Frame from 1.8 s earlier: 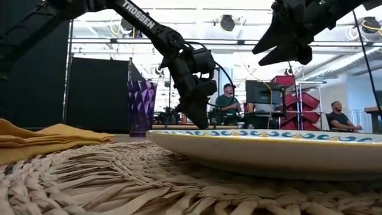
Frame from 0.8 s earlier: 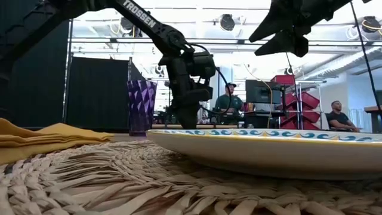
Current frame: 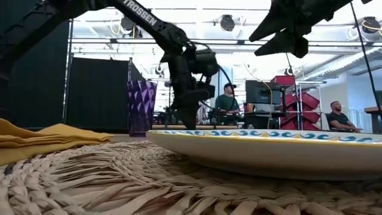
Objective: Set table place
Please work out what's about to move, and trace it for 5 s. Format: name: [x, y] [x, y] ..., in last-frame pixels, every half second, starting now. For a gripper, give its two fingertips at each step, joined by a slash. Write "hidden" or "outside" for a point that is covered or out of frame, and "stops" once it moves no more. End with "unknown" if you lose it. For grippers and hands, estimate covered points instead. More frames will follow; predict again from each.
gold fork with green handle: hidden [218, 81] hidden hidden hidden hidden hidden hidden hidden [196, 10] [185, 11]
left gripper: [191, 133]/[195, 131] [190, 85]/[194, 83] [155, 30]/[158, 28] [126, 4]/[129, 2] outside outside outside outside outside outside outside
right gripper: [249, 40]/[255, 54] [258, 27]/[261, 45] [252, 13]/[255, 28] [228, 1]/[230, 13] [215, 0]/[211, 10] outside outside outside outside outside outside

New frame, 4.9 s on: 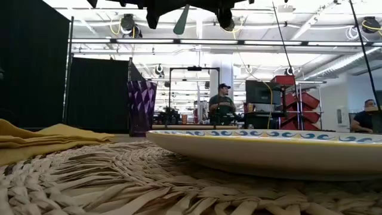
gold fork with green handle: [185, 11] [185, 11] [186, 12] [187, 19] [187, 23] hidden hidden hidden [38, 71] [41, 107] [44, 120]
left gripper: outside outside outside outside outside outside outside outside [50, 80]/[56, 74] [55, 113]/[61, 109] [56, 128]/[62, 124]

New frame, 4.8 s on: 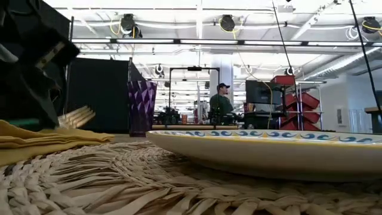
gold fork with green handle: [43, 121] [46, 119] [46, 120] [44, 120] [51, 132] [53, 135] [53, 135] [53, 135] [58, 132] [66, 128] [75, 124]
left gripper: [53, 128]/[58, 125] [60, 126]/[66, 122] [61, 127]/[67, 123] [54, 128]/[60, 124] [45, 131]/[61, 122] [33, 111]/[61, 102] [28, 102]/[54, 95] [35, 118]/[55, 111] [45, 128]/[59, 122] [53, 131]/[65, 126] [62, 134]/[70, 131]

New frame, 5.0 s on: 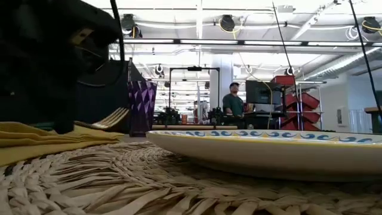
gold fork with green handle: [75, 124] [71, 124] [67, 124] [66, 126] [68, 131] [69, 134] [69, 134] [67, 134] [58, 134] [41, 136] [39, 136]
folded yellow cloth napkin: [48, 141] [48, 141] [48, 141] [48, 142] [48, 143] [48, 143] [48, 143] [47, 143] [44, 143] [37, 143] [36, 143]
left gripper: [62, 134]/[70, 131] [60, 134]/[68, 131] [58, 133]/[66, 131] [59, 134]/[67, 132] [53, 135]/[67, 133] [49, 135]/[67, 134] [49, 134]/[67, 134] [41, 133]/[60, 132] [35, 133]/[54, 132] [13, 134]/[31, 133] [13, 129]/[30, 126]

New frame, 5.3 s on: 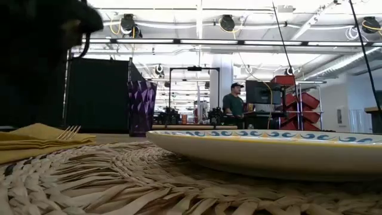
gold fork with green handle: [41, 137] [41, 137] [41, 137] [38, 137] [35, 138] [32, 139] [29, 139] [30, 139] stops
left gripper: [17, 124]/[33, 121] [21, 127]/[40, 124] [25, 130]/[47, 127] [36, 135]/[53, 132] [50, 140]/[62, 138] [62, 139]/[73, 138] [63, 140]/[74, 139] [100, 85]/[109, 82] [151, 17]/[158, 10] [150, 40]/[155, 35] [166, 38]/[171, 31]
right gripper: outside outside outside outside outside outside outside outside outside [217, 19]/[218, 32] [272, 74]/[280, 81]

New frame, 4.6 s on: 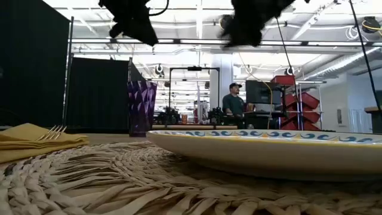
left gripper: [152, 47]/[158, 42] [169, 36]/[174, 29] [172, 31]/[175, 23] [174, 28]/[176, 21] stops
right gripper: [220, 36]/[223, 47] [285, 84]/[294, 90] [284, 99]/[294, 102] [285, 115]/[296, 116] [292, 126]/[301, 127] [297, 128]/[303, 127] [310, 137]/[315, 137] [317, 143]/[323, 143] [308, 143]/[314, 142] [303, 141]/[309, 140] [306, 142]/[312, 141]

